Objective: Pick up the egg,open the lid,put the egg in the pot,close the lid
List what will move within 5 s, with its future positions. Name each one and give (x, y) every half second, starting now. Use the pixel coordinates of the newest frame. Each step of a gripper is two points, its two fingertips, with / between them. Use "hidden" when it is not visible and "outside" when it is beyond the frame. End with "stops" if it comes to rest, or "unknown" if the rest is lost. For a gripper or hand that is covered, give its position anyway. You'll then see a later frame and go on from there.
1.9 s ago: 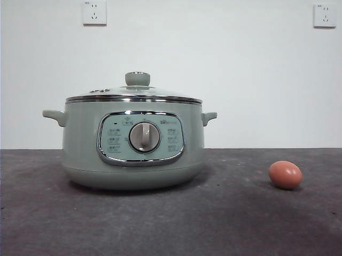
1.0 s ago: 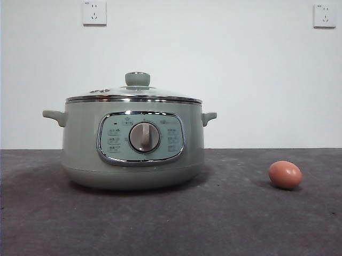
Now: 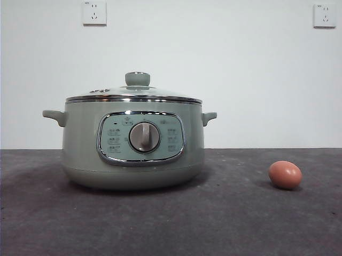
brown egg: (285, 174) (285, 174) (285, 174) (285, 174) (285, 174) (285, 174) (285, 174) (285, 174) (285, 174) (290, 173) (263, 112)
glass pot lid: (134, 92) (134, 92) (134, 92) (134, 92) (134, 86) (132, 68) (130, 56) hidden hidden hidden hidden
left gripper: outside outside (92, 7)/(118, 0) (125, 83)/(156, 71) (124, 79)/(150, 73) (123, 58)/(146, 53) (122, 45)/(143, 39) outside outside outside outside
right gripper: outside outside outside outside outside outside outside (272, 119)/(319, 130) (262, 166)/(310, 170) (275, 177)/(304, 173) (249, 114)/(277, 112)

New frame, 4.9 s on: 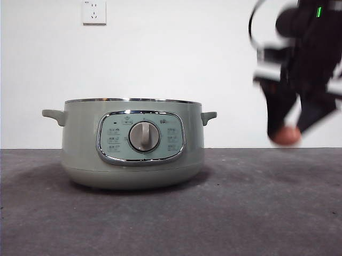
brown egg: (285, 135) (177, 25) hidden hidden hidden hidden hidden hidden hidden hidden hidden
glass pot lid: hidden hidden hidden hidden hidden (87, 3) (112, 40) (129, 72) (134, 87) (134, 90) (134, 91)
left gripper: outside outside outside outside outside outside (113, 31)/(134, 30) (123, 58)/(143, 55) (127, 77)/(148, 74) (126, 82)/(147, 79) (127, 85)/(146, 82)
right gripper: (271, 138)/(300, 133) (166, 23)/(188, 31) (141, 104)/(167, 109) (129, 135)/(163, 139) outside outside outside outside outside outside outside

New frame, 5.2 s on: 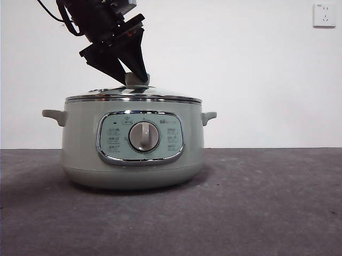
left gripper: (127, 85)/(146, 82) (127, 85)/(146, 82) (123, 87)/(145, 82) (113, 48)/(137, 38) outside outside outside outside outside outside outside

